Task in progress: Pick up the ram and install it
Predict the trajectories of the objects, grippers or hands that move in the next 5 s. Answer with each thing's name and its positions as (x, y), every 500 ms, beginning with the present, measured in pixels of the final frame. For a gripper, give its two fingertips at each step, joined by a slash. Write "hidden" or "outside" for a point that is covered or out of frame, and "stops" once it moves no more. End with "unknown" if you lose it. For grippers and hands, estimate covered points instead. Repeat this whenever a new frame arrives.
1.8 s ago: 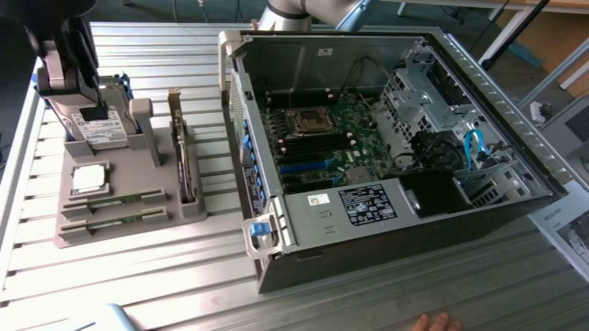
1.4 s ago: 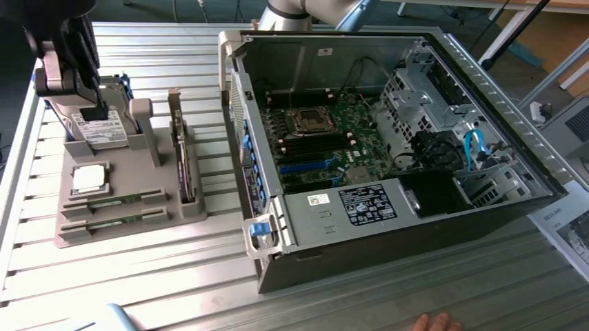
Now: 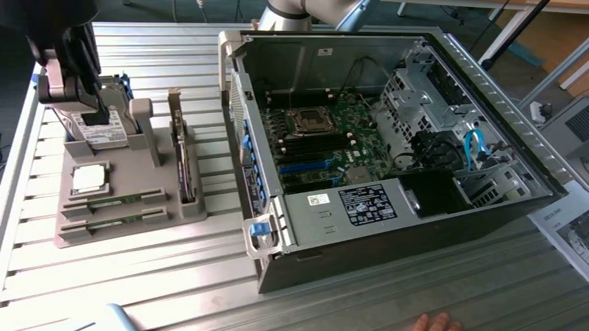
gripper: (83, 131)/(82, 131) (83, 136)/(83, 136) (83, 137)/(83, 137) (83, 138)/(83, 138) (83, 138)/(83, 138) (83, 138)/(83, 138) (85, 136)/(81, 141) (88, 135)/(80, 145) (90, 140)/(83, 151) (94, 147)/(87, 157) (96, 152)/(90, 162)

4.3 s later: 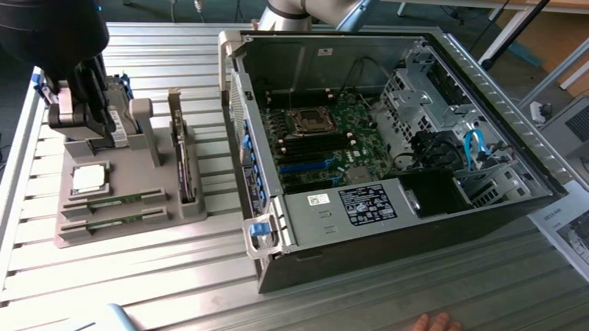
gripper: (92, 144)/(86, 154) (95, 150)/(88, 160) (98, 156)/(92, 167) (100, 162)/(95, 172) (103, 168)/(97, 178) (105, 172)/(99, 182) (105, 172)/(100, 183) (106, 174)/(101, 185) (107, 177)/(101, 187) (107, 180)/(102, 190) (108, 183)/(103, 193)

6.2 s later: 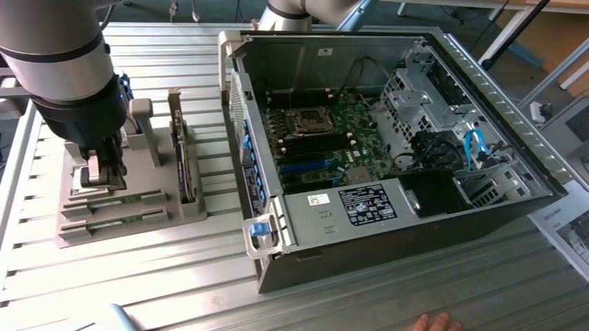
gripper: (109, 189)/(104, 199) (108, 190)/(103, 200) (105, 195)/(99, 206) (105, 196)/(99, 207) (105, 198)/(100, 209) (106, 203)/(101, 214) (107, 209)/(102, 220) (108, 212)/(103, 223) stops

